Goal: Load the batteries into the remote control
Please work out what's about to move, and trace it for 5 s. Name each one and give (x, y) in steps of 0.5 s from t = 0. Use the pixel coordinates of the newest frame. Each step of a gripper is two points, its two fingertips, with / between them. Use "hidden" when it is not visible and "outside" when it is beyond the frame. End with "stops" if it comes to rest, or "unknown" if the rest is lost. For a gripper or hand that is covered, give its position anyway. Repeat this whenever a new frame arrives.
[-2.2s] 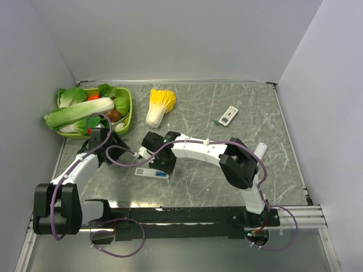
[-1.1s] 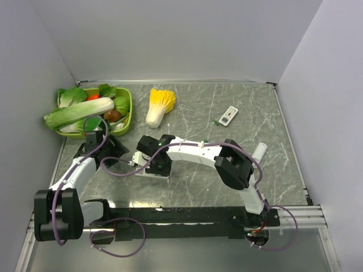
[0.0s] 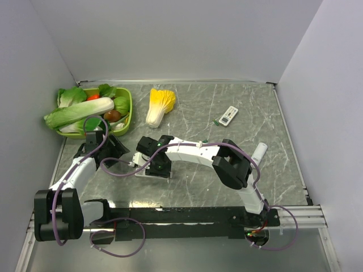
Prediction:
robot's left gripper: (118, 160)/(128, 151) (119, 160)/(129, 151) (124, 162)/(134, 153) (133, 168)/(144, 161) (135, 172)/(144, 166) (136, 172)/(144, 167) (135, 167)/(148, 161) (148, 167)/(162, 166) (150, 172)/(162, 173) stops
robot's right gripper: (166, 177)/(166, 171) (164, 177)/(164, 169) (163, 170)/(169, 160) (168, 175)/(179, 171) (167, 172)/(175, 171) (168, 171)/(176, 170) (172, 173)/(180, 172) (176, 170)/(183, 172) (174, 168)/(178, 170) (175, 170)/(178, 171) (176, 173)/(178, 173)

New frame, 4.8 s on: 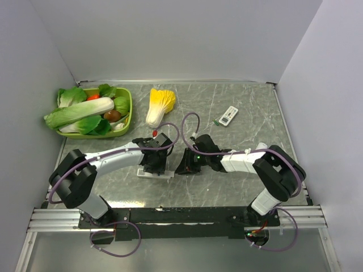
robot's right gripper: (176, 171)/(178, 172) (176, 172)/(177, 173) (173, 171)/(174, 171) (172, 171)/(172, 171) (173, 171)/(173, 171) (174, 171)/(174, 172) (173, 173)/(173, 173) stops

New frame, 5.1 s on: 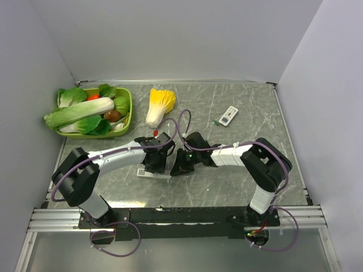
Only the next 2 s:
robot's left gripper: (154, 172)/(161, 173) (154, 173)/(160, 173) (156, 173)/(162, 174) (135, 148)/(150, 143) (92, 119)/(110, 107)
robot's right gripper: (171, 174)/(172, 174) (169, 174)/(170, 174) (170, 174)/(170, 174) (196, 137)/(209, 139) (249, 126)/(269, 133)

